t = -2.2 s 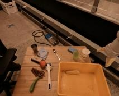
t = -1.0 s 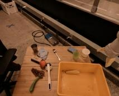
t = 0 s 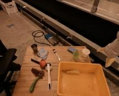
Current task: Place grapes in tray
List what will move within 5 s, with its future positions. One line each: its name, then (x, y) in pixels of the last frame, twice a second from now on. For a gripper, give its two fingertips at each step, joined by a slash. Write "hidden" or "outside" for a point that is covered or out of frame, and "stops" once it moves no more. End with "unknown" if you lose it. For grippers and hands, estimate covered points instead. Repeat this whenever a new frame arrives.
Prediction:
robot's right gripper: (106, 66)/(97, 52) (103, 65)/(94, 51) (89, 64)/(80, 52) (86, 64)/(77, 52) (86, 63)/(76, 51) (74, 62)/(63, 51) (63, 62)/(51, 54) (64, 62)/(51, 54) (55, 62)/(42, 57) (45, 65)/(31, 64) (44, 67)/(29, 67)

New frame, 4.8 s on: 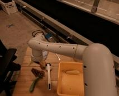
bunch of dark red grapes: (38, 73) (38, 73) (38, 73) (38, 73) (38, 73) (38, 74) (37, 75) (35, 76) (33, 71) (37, 67) (48, 66)
green cucumber: (34, 85) (34, 85) (34, 85) (34, 85) (34, 85) (33, 86) (32, 87) (30, 88) stops
robot's right gripper: (44, 67)/(29, 67) (44, 67)/(29, 67) (43, 67)/(29, 68) (40, 68)/(26, 70) (41, 70)/(27, 72) (41, 73)/(28, 74) (37, 74)/(32, 75) (33, 75)/(33, 75) (31, 70)/(30, 70) (35, 63)/(34, 63) (49, 62)/(48, 62)

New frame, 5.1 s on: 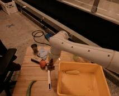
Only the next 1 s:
bunch of dark red grapes: (51, 65) (65, 72) (75, 88)
robot's right gripper: (52, 62)/(51, 62) (67, 69)/(66, 69) (79, 85)/(77, 83)

